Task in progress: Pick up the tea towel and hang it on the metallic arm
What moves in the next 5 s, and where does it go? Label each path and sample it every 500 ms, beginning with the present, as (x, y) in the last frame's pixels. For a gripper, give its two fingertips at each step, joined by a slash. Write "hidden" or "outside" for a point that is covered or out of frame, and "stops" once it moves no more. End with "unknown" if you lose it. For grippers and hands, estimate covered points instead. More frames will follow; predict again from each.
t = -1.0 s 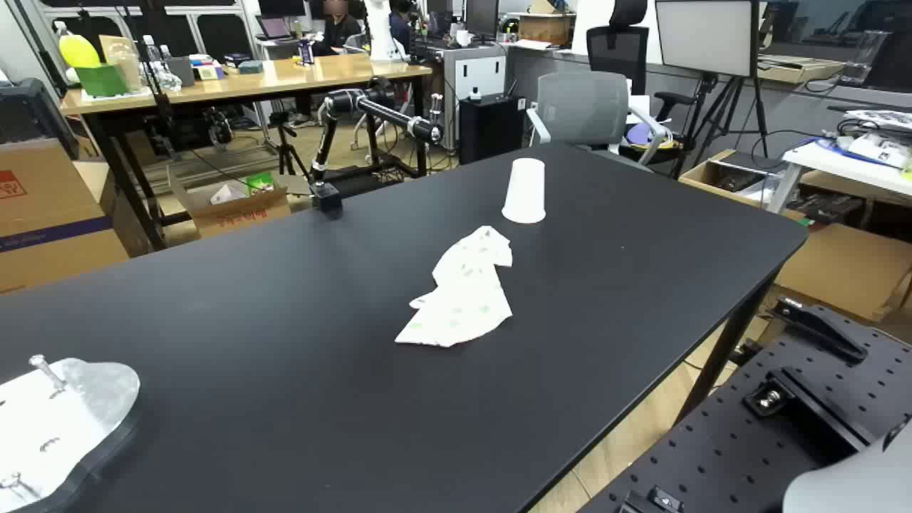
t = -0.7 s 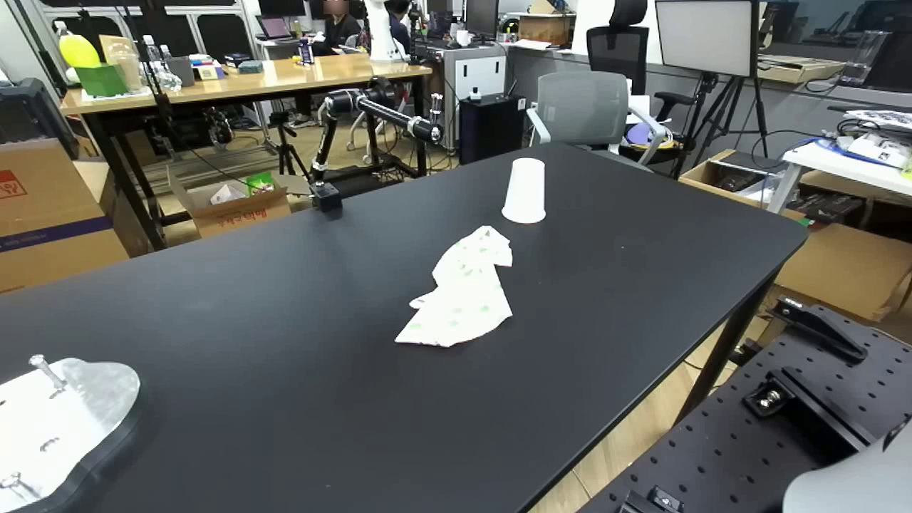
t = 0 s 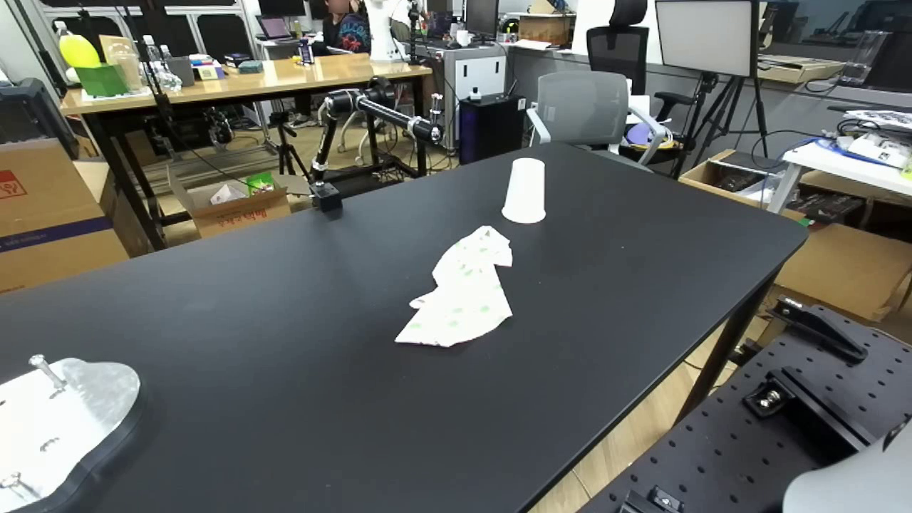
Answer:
white patterned tea towel: (462, 291) (462, 291) (462, 291) (462, 291) (462, 291) (462, 291) (462, 291) (462, 291) (462, 292) (454, 287) (446, 242)
black robot gripper: outside (468, 48)/(542, 32) (477, 125)/(553, 124) (476, 189)/(544, 179) (481, 200)/(545, 187) (472, 223)/(532, 209) (464, 245)/(519, 231) (459, 264)/(505, 251) (465, 267)/(487, 260) (455, 249)/(465, 245) outside

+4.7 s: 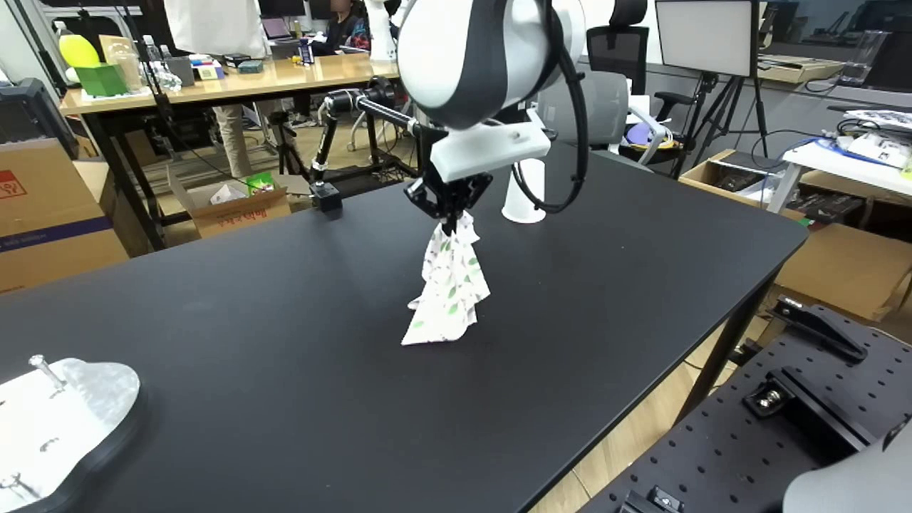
white patterned tea towel: (447, 284) (445, 205) (443, 126) (441, 54) (454, 77) (454, 98) (451, 117) (449, 131) (444, 136) (440, 137) (440, 151)
black robot gripper: (446, 235)/(453, 231) outside outside outside (449, 7)/(456, 4) (450, 26)/(458, 23) (452, 47)/(461, 45) (447, 66)/(455, 63) (430, 72)/(441, 70) (416, 66)/(439, 65) (413, 62)/(434, 62)

